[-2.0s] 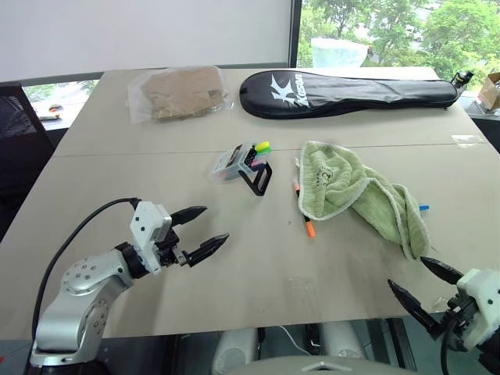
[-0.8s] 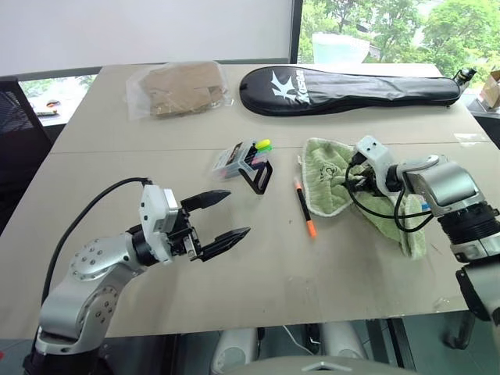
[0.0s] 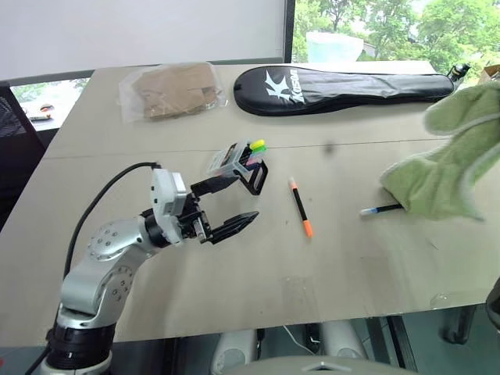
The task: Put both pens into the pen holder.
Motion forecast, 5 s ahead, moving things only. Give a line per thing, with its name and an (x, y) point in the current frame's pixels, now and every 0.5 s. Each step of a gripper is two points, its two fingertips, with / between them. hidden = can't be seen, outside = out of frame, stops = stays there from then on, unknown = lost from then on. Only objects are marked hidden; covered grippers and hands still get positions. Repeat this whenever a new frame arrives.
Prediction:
green towel: (453, 155) (482, 133) (468, 158) (461, 171) stops
blue and black pen: (392, 207) (392, 207) (392, 207) (392, 207) (392, 207) (385, 204) (368, 196) (336, 182) (305, 184) (280, 164) (262, 141)
left gripper: (240, 177)/(259, 212) (237, 176)/(257, 209) (240, 171)/(261, 205) (251, 176)/(268, 214) (266, 189)/(277, 233) (275, 187)/(287, 232) (275, 171)/(294, 209) (279, 167)/(296, 189) (285, 169)/(294, 179) (282, 151)/(287, 156) (277, 123)/(282, 131)
right gripper: outside outside (464, 147)/(461, 151) (437, 156)/(431, 177) (412, 176)/(405, 204) (387, 189)/(382, 213) (368, 190)/(364, 201) (337, 183)/(333, 189) (306, 186)/(301, 195) (322, 184)/(309, 208) (365, 179)/(348, 208)

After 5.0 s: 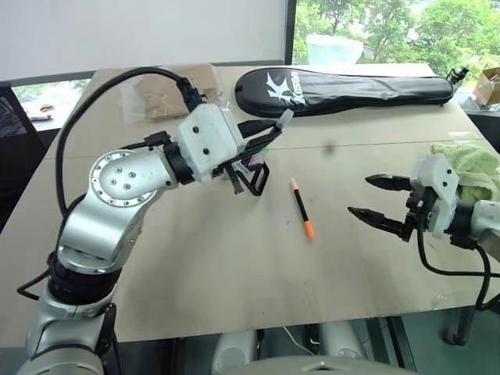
green towel: (461, 174) (461, 174) (461, 174) (461, 174) (463, 175) (474, 181) stops
blue and black pen: (262, 141) (254, 151) (249, 155) hidden hidden hidden hidden hidden hidden hidden hidden
left gripper: (277, 123)/(282, 131) (274, 136)/(276, 143) (269, 152)/(274, 160) (268, 175)/(284, 190) (279, 194)/(302, 208) (297, 193)/(326, 207) (304, 202)/(337, 216) (295, 197)/(329, 209) (287, 193)/(321, 204) (286, 204)/(315, 214) (300, 203)/(305, 205)
right gripper: (365, 179)/(348, 208) (364, 174)/(347, 206) (357, 176)/(339, 208) (341, 188)/(324, 217) (352, 191)/(332, 221) (378, 210)/(355, 242) (406, 221)/(385, 259) (413, 216)/(390, 255) (413, 212)/(388, 250) (410, 215)/(385, 252) (410, 216)/(383, 254)

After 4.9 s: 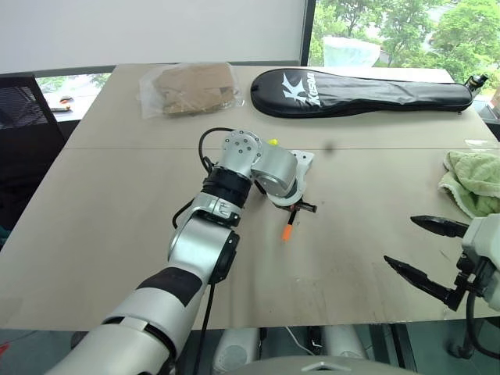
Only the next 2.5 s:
orange and black pen: (295, 210) (331, 197) (314, 153) (279, 117) (272, 128) (270, 133)
left gripper: (291, 205)/(298, 208) (332, 191)/(337, 195) (315, 152)/(319, 158) (280, 117)/(284, 123) (276, 123)/(280, 129) (276, 127)/(280, 133)
right gripper: (410, 218)/(384, 255) (407, 210)/(380, 247) (397, 195)/(371, 232) (387, 182)/(364, 219) (385, 173)/(362, 211) (384, 169)/(361, 208)

